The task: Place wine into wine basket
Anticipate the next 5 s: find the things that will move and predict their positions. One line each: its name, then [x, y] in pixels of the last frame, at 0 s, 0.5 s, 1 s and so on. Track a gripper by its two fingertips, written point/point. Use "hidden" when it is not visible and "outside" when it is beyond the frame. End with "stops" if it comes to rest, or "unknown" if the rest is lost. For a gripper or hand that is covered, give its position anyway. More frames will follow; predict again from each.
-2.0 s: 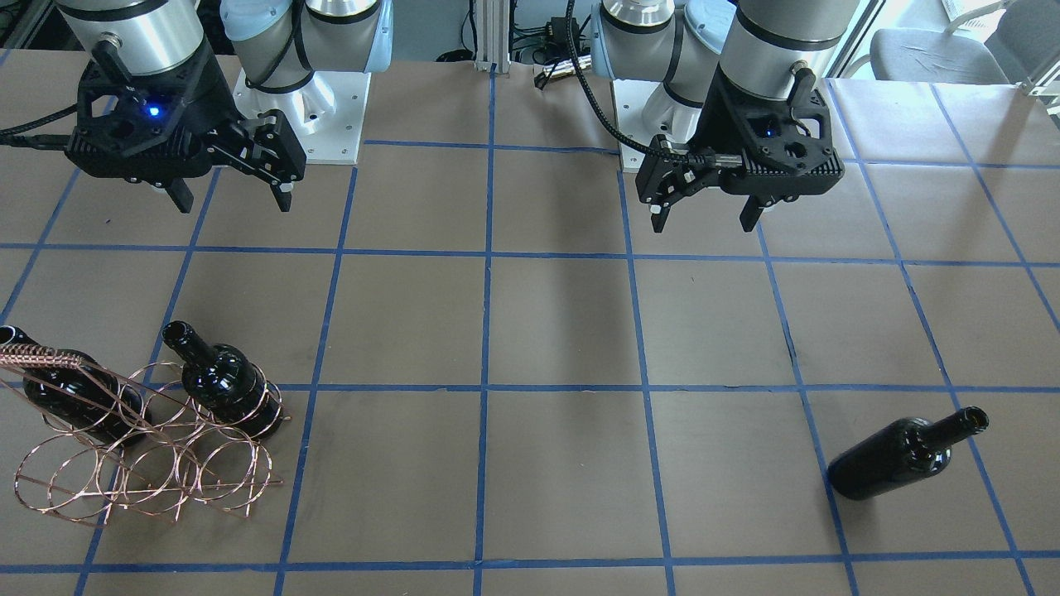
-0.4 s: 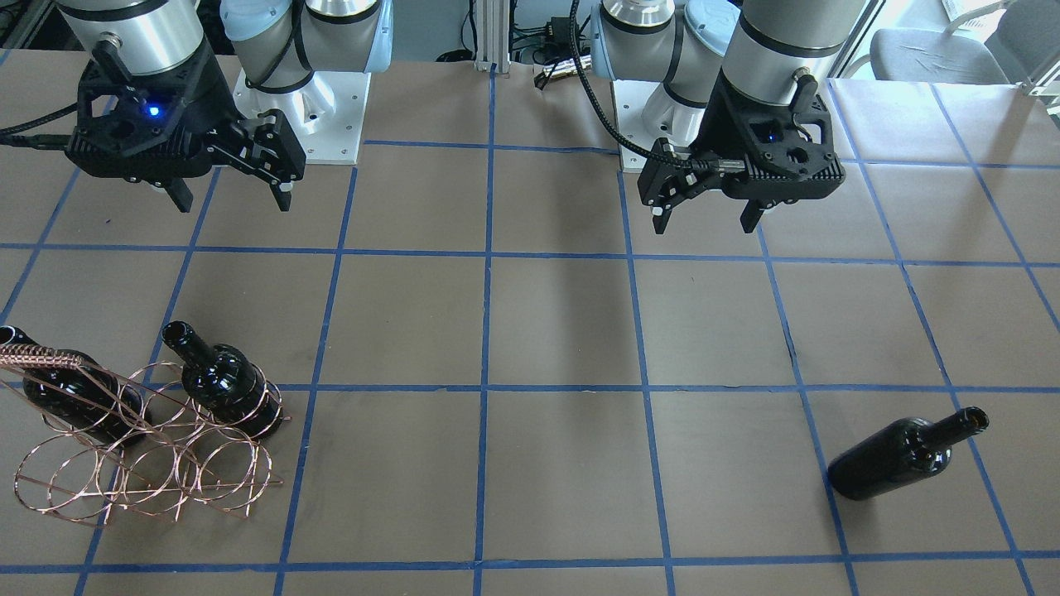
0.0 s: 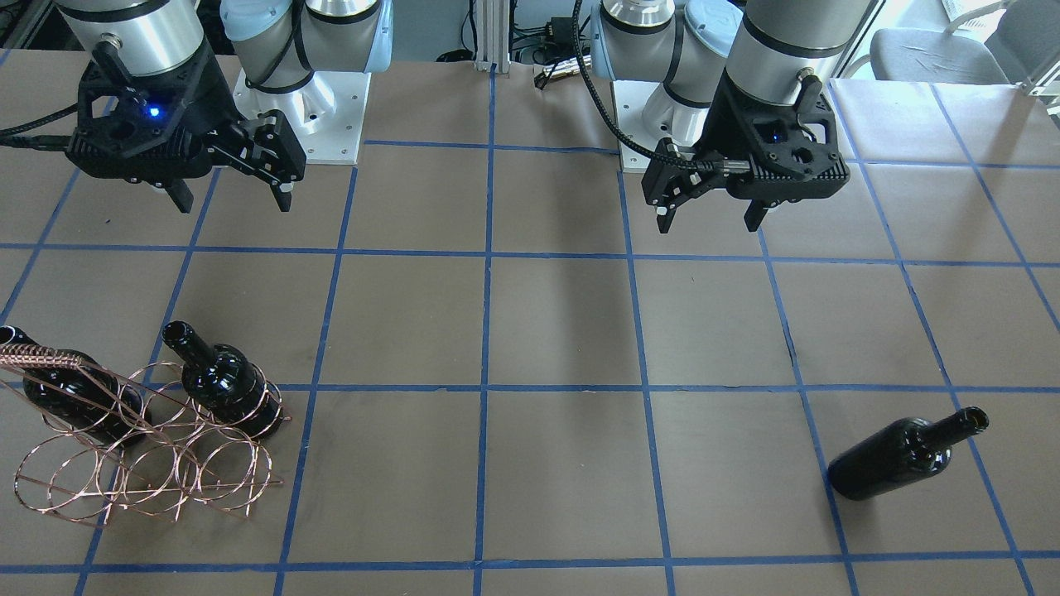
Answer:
robot's left gripper: [746, 227]/[666, 228] [852, 247]/[771, 249] [1005, 284]/[917, 280] [1046, 366]/[961, 357] [1017, 424]/[939, 415] [995, 450]/[919, 440] [988, 454]/[917, 443] [980, 453]/[919, 444] [973, 448]/[920, 441] [957, 440]/[931, 437] [959, 437]/[932, 433]

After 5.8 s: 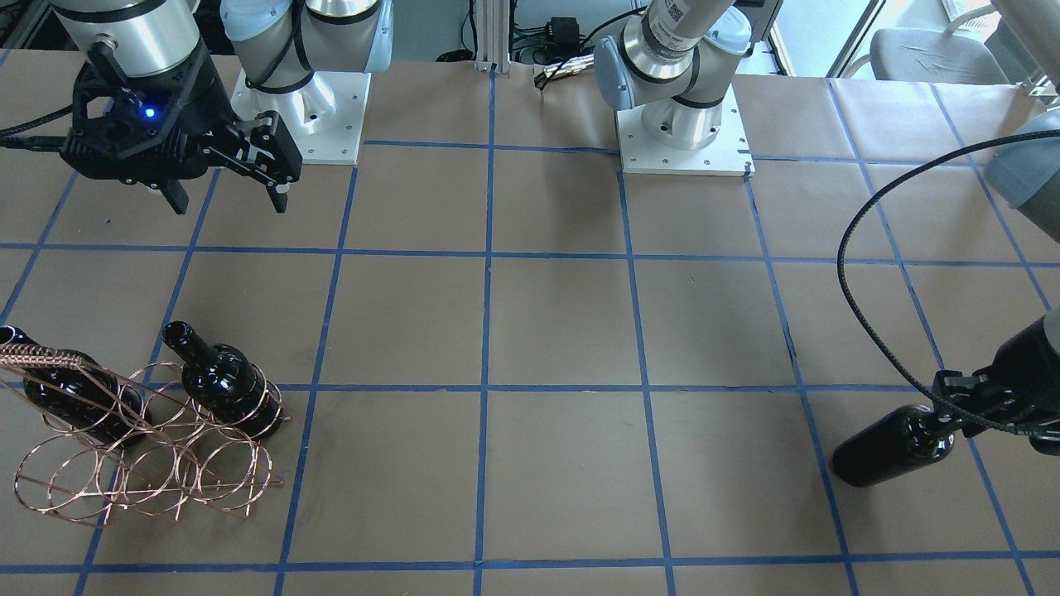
dark wine bottle: [906, 442] [797, 400] [687, 358] [578, 317] [551, 303] [533, 293] [520, 286] stops
robot's left gripper: [961, 430]/[934, 427] [906, 408]/[878, 406] [738, 357]/[712, 354] [598, 299]/[574, 294] [549, 271]/[526, 265] [540, 268]/[516, 263] [535, 270]/[512, 265] [554, 266]/[495, 254] [647, 287]/[569, 281] [824, 296]/[745, 304] [930, 267]/[848, 278]
robot's right gripper: [278, 204]/[186, 203] [278, 204]/[186, 203] [278, 204]/[185, 203] [277, 204]/[185, 203] [276, 204]/[183, 203] [276, 204]/[183, 203] [276, 204]/[184, 203] [276, 204]/[184, 203] [285, 201]/[194, 199] [365, 190]/[278, 187] [464, 178]/[383, 173]

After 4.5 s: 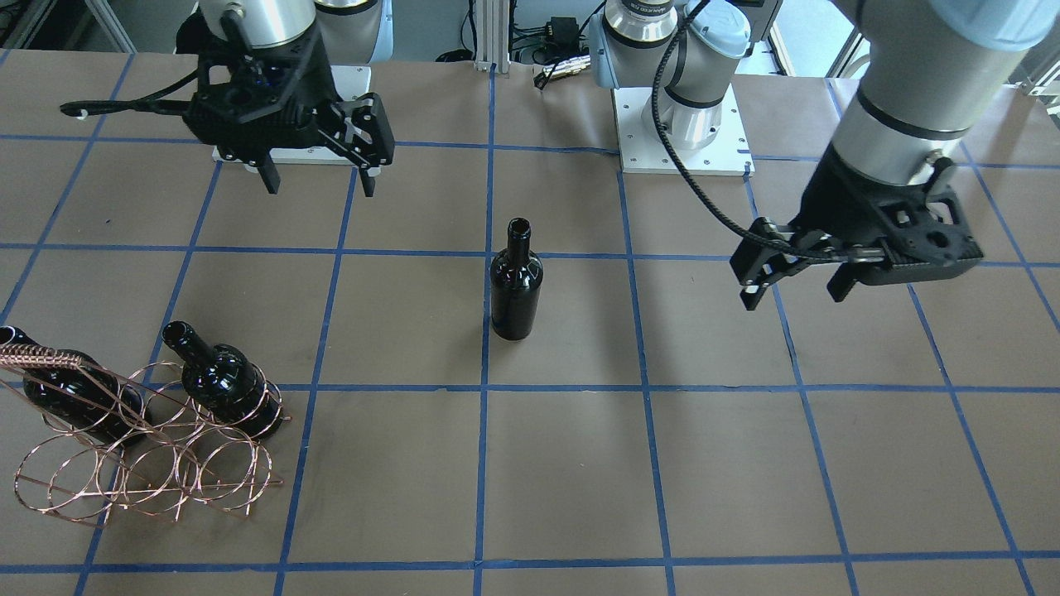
dark wine bottle: [515, 285] [515, 285] [515, 285] [515, 285] [515, 285] [515, 285] [513, 284] [506, 284] [485, 276] [371, 225] [212, 182]
robot's left gripper: [822, 296]/[743, 304] [930, 267]/[847, 279] [941, 243]/[857, 254] [932, 235]/[851, 246] [926, 231]/[845, 241] [922, 230]/[842, 240] [919, 231]/[839, 240] [915, 229]/[835, 238] [909, 229]/[829, 237] [870, 233]/[792, 238] [823, 228]/[745, 233]
robot's right gripper: [364, 191]/[276, 187] [463, 178]/[382, 173] [541, 195]/[466, 190] [550, 229]/[479, 225] [545, 246]/[478, 243] [540, 248]/[481, 245] [532, 251]/[493, 249] [525, 251]/[501, 250] [504, 240]/[478, 239] [369, 169]/[340, 167] [199, 116]/[167, 116]

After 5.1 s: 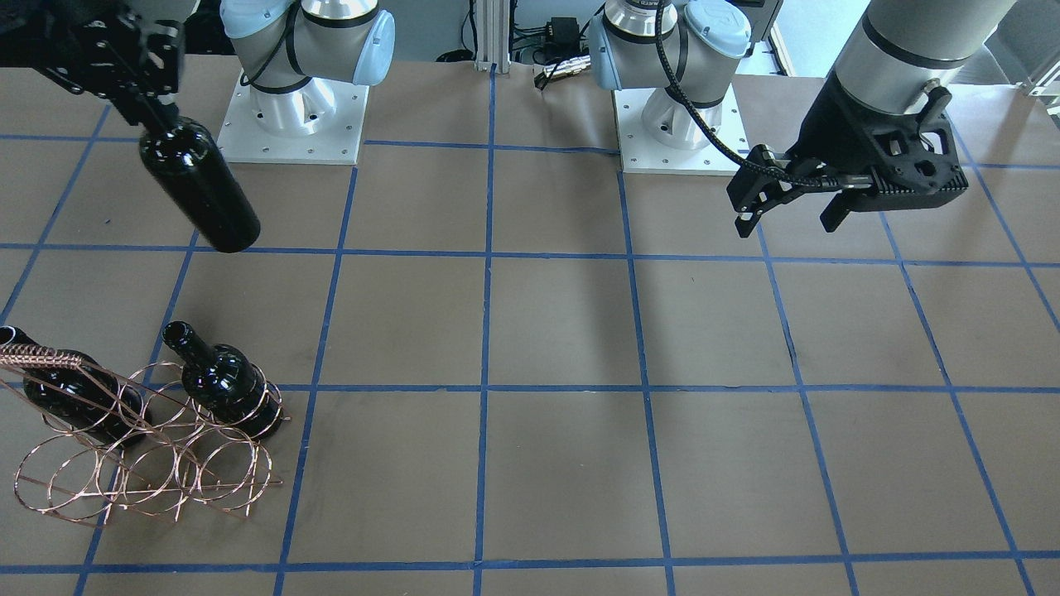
dark wine bottle: [194, 177] [143, 224] [92, 270] [84, 307] [90, 340] [97, 348] [105, 356] [112, 364] [121, 373] [129, 377] [136, 381]
robot's left gripper: [821, 227]/[744, 232] [801, 220]/[723, 223] [792, 217]/[715, 219] stops
robot's right gripper: [178, 115]/[146, 115] [74, 138]/[39, 139] [35, 201]/outside [38, 255]/[1, 258] [44, 289]/[7, 293] [53, 299]/[18, 302] [62, 316]/[27, 319] [62, 320]/[27, 323] [75, 332]/[42, 336] [84, 351]/[52, 354] [95, 352]/[64, 355]

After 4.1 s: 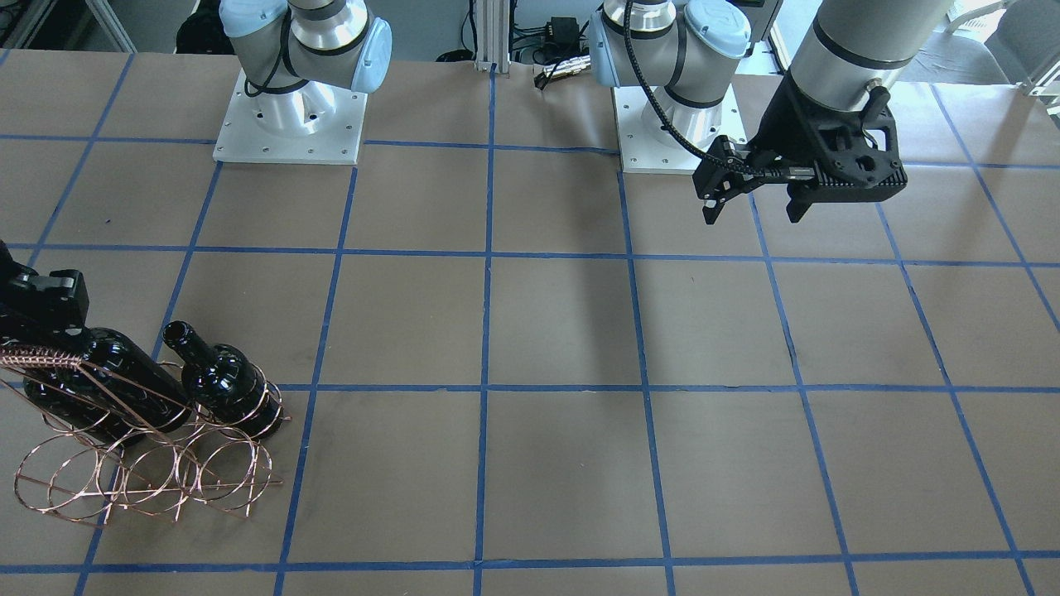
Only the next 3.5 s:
dark wine bottle: [123, 374] [130, 378] [137, 381] stops
robot's right gripper: [75, 335]/[42, 339] [86, 351]/[55, 355] [97, 352]/[66, 355] [114, 351]/[80, 354] [108, 329]/[20, 331] [222, 205]/[125, 202] [323, 179]/[231, 177] [310, 183]/[218, 183]

